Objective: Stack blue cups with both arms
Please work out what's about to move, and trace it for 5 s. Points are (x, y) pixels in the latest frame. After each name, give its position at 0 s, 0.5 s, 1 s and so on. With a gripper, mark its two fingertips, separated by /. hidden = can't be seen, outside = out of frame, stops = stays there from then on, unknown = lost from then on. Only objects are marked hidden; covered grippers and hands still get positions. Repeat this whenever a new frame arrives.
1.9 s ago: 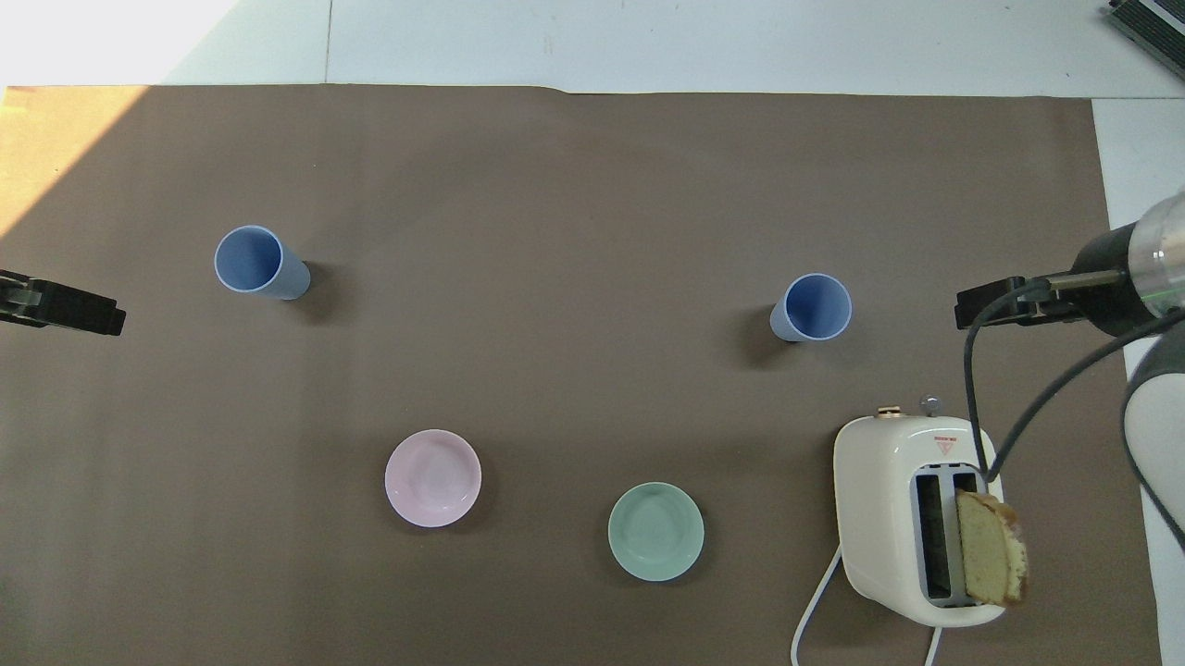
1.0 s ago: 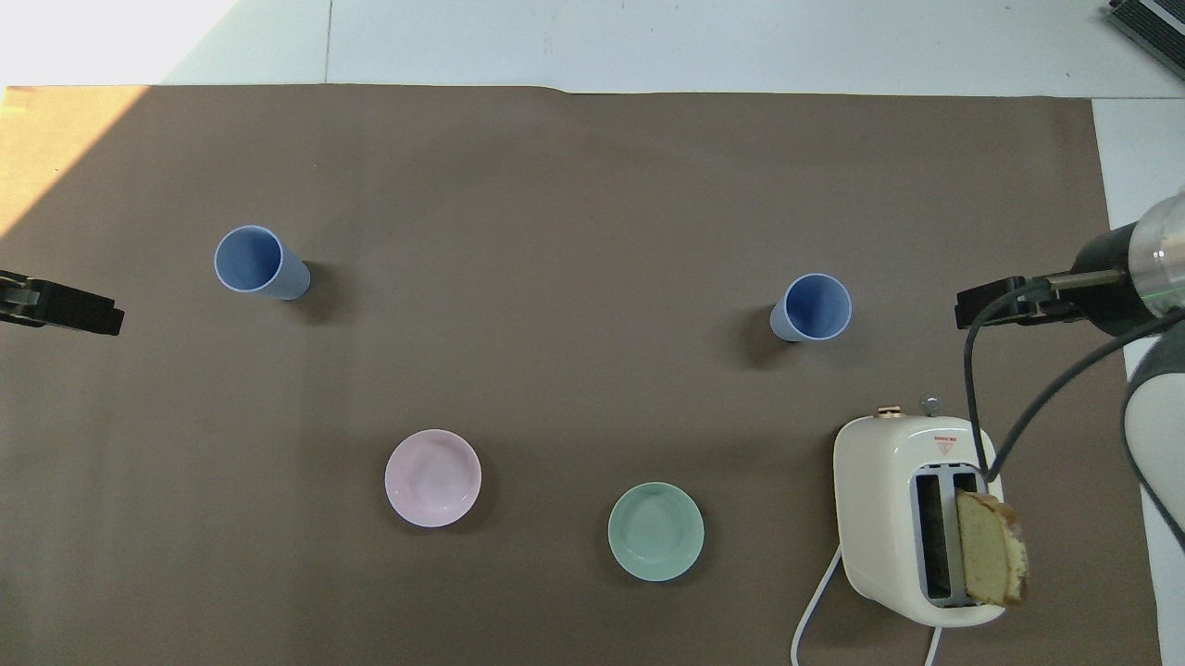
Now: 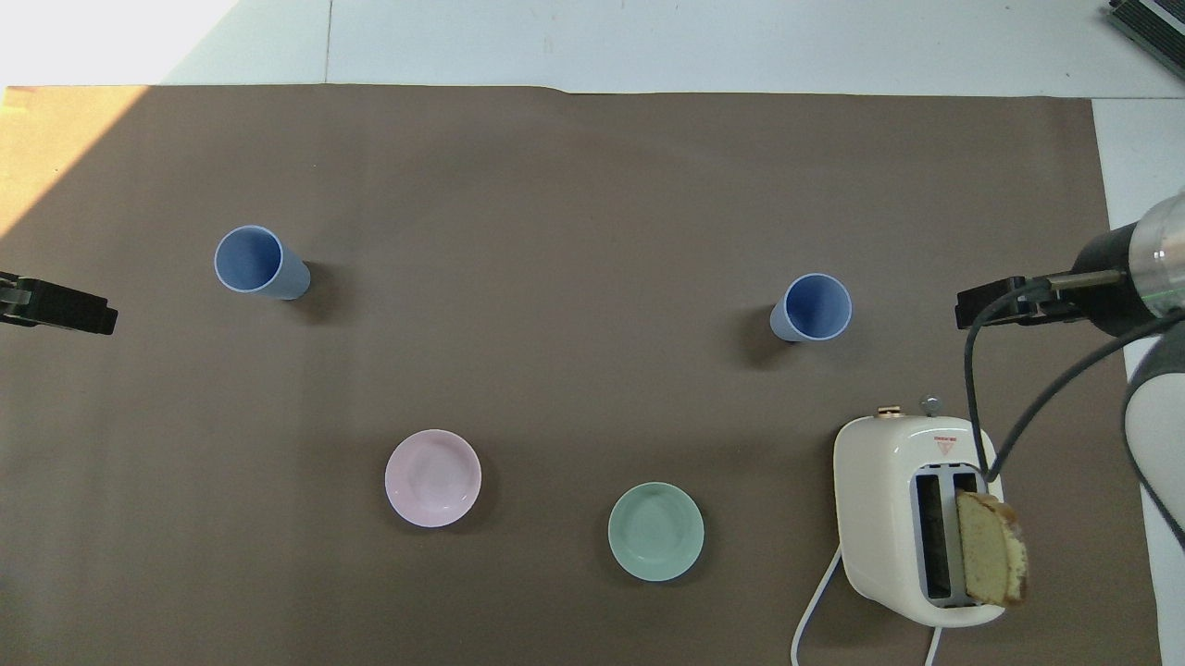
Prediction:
robot's left gripper: (100, 309)/outside (100, 309)/outside (100, 309)/outside (100, 309)/outside (100, 309)/outside (102, 309)/outside (105, 308)/outside (104, 288)/outside (109, 270)/(2, 255) (167, 223)/(75, 211) (210, 238)/(144, 233)

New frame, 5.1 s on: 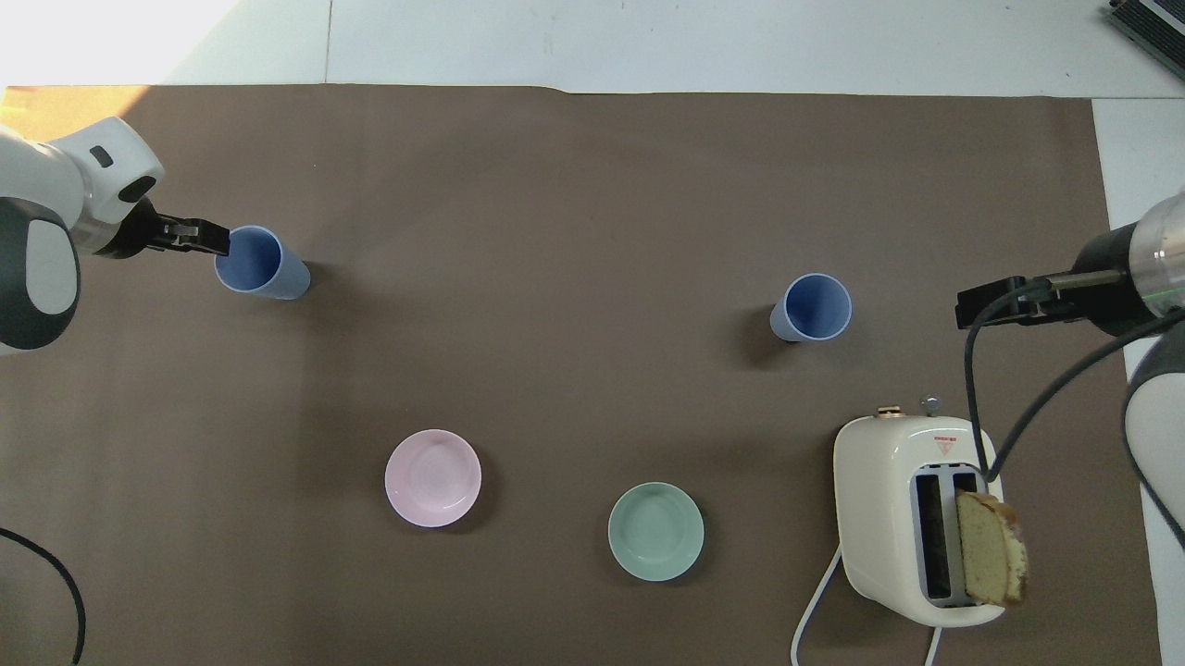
blue cup: (261, 263) (260, 266) (290, 274) (393, 290) (517, 322) (548, 337) stops
robot's left gripper: (220, 246)/(158, 241) (246, 273)/(198, 272) (241, 273)/(238, 273) (373, 287)/(370, 287) (490, 325)/(487, 325) (528, 336)/(509, 338) (526, 317)/(456, 327) (363, 303)/(282, 303) (183, 287)/(90, 277) (145, 316)/(43, 304) (143, 319)/(41, 308)
robot's right gripper: (1060, 311)/(964, 316) (1060, 311)/(964, 316) (1060, 311)/(964, 316) (1060, 311)/(964, 316) (1060, 311)/(964, 316) (1060, 311)/(964, 316) (1060, 311)/(964, 316) (1060, 311)/(964, 316) (1063, 307)/(968, 311) (1023, 305)/(935, 308) (956, 303)/(879, 307)

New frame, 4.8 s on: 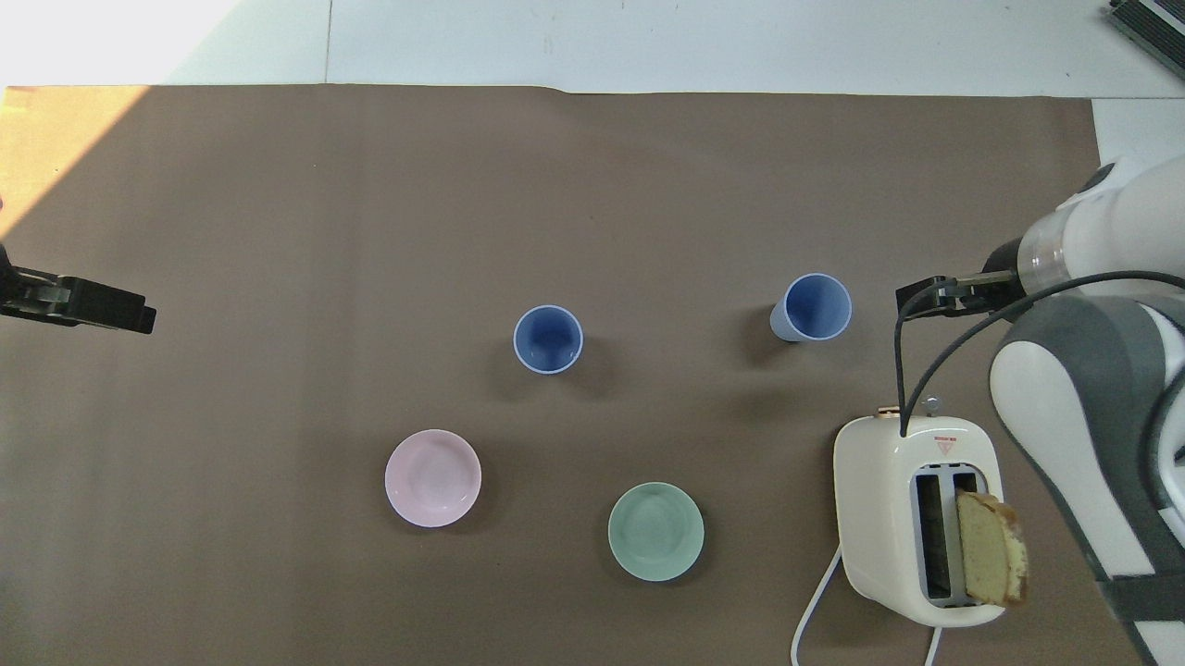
blue cup: (811, 307) (811, 307) (811, 307) (810, 307) (805, 303) (799, 293) (659, 326) (562, 337) (546, 330) stops
robot's right gripper: (982, 306)/(902, 310) (882, 304)/(811, 309) (886, 301)/(819, 302) (851, 308)/(816, 309) (833, 305)/(830, 305) (769, 295)/(765, 295) (625, 348)/(621, 348) (597, 343)/(593, 342) (588, 334)/(584, 334) (588, 332)/(585, 332) (619, 327)/(576, 321)

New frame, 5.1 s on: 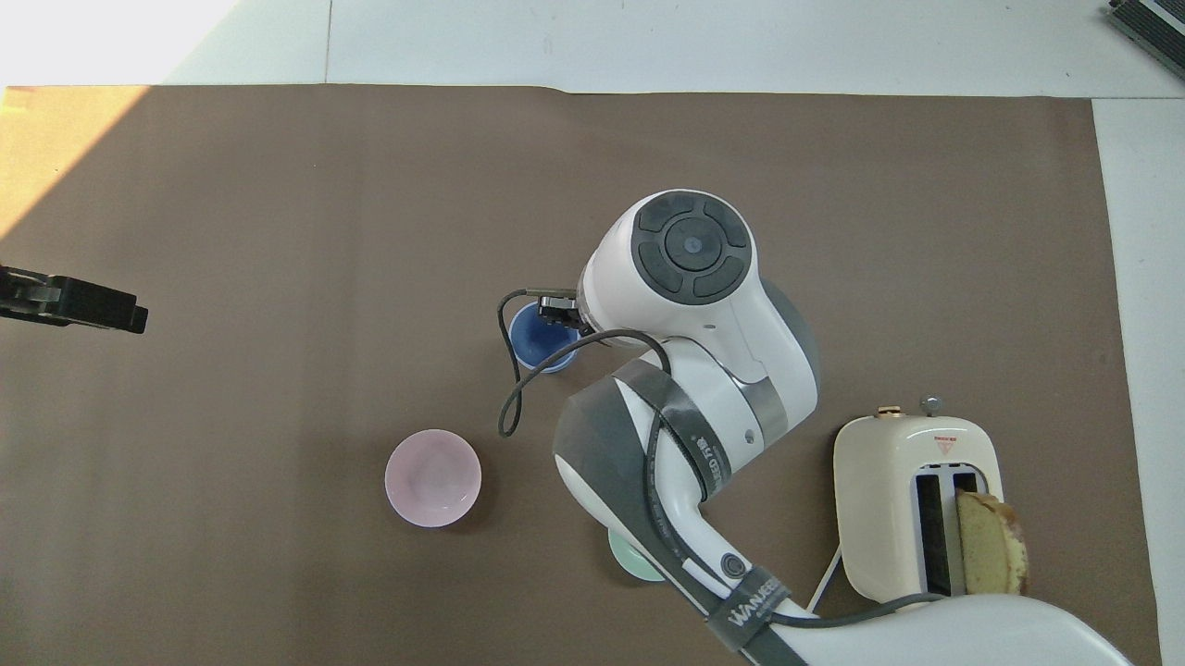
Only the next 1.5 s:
robot's right gripper: (635, 322)/(578, 313) (803, 301)/(713, 289) (991, 317)/(887, 319) (1085, 319)/(981, 323)

